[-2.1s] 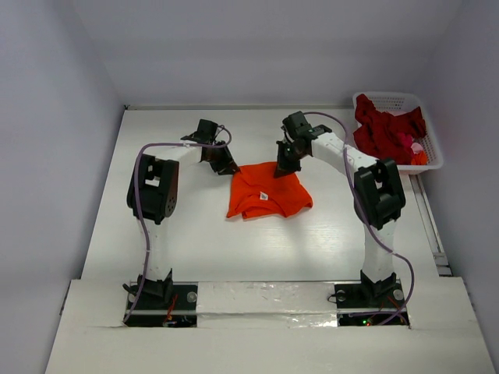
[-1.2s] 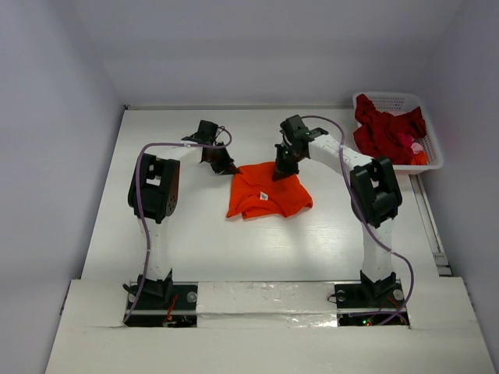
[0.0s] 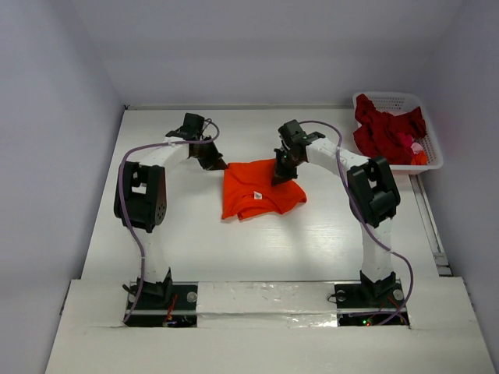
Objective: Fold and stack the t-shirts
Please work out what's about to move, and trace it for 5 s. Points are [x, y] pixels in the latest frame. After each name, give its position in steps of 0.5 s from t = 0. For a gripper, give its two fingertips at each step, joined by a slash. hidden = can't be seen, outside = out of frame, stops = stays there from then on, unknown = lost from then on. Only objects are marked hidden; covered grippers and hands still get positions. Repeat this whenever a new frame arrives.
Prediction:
orange folded t-shirt: [260, 189] [260, 190] [258, 191] [257, 191] [257, 192] [261, 194] [265, 197] [268, 199] [268, 201] [266, 199] [263, 196]
robot's left gripper: [226, 168]/[227, 167] [224, 169]/[225, 168] [219, 169]/[220, 168] [215, 168]/[216, 167] [204, 166]/[206, 165] [237, 167]/[238, 166] [239, 202]/[240, 201] [243, 206]/[244, 205] [242, 205]/[244, 205] [242, 208]/[243, 207] [238, 209]/[240, 208]
robot's right gripper: [272, 184]/[272, 184] [272, 189]/[272, 189] [269, 191]/[269, 191] [271, 190]/[271, 190] [272, 190]/[272, 190] [272, 190]/[272, 190] [278, 195]/[278, 195] [274, 185]/[274, 185] [266, 180]/[266, 180] [259, 180]/[259, 180] [253, 175]/[253, 175]

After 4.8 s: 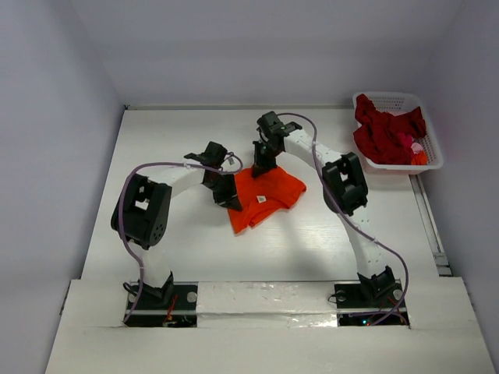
orange folded t-shirt: [264, 196] [262, 196] [261, 193] [261, 193] [264, 192] [263, 191] [263, 191] [263, 191] [263, 191] [263, 186] [257, 178]
robot's left gripper: [240, 210]/[242, 209] [237, 187]/[239, 187] [241, 183]/[242, 182] [239, 188]/[241, 187] [242, 181]/[243, 180] [234, 165]/[235, 164] [230, 163]/[231, 162] [227, 153]/[228, 152] [240, 180]/[241, 180] [247, 173]/[248, 172] [235, 166]/[236, 165]
robot's right gripper: [254, 176]/[254, 176] [257, 175]/[257, 175] [269, 172]/[269, 172] [277, 195]/[277, 195] [279, 198]/[279, 198] [277, 196]/[277, 196] [275, 191]/[275, 191] [275, 192]/[275, 192] [275, 192]/[275, 192] [274, 192]/[274, 192] [272, 176]/[272, 176]

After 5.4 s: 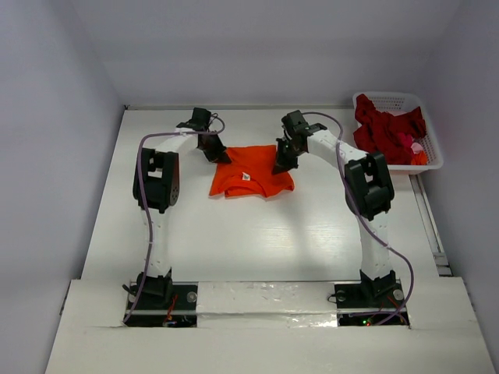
robot's left gripper: [230, 162]/[231, 161] [229, 162]/[235, 158] [220, 162]/[240, 149] [198, 132]/[222, 120] [170, 125]/[198, 114] [147, 150]/[178, 144] [144, 165]/[174, 158] [155, 181]/[184, 179] stops
robot's right gripper: [273, 173]/[273, 173] [275, 179]/[275, 179] [275, 178]/[279, 179] [289, 131]/[310, 135] [346, 114]/[375, 124] [365, 148]/[393, 155] [359, 150]/[386, 157] [359, 143]/[385, 150] [363, 150]/[389, 158] stops

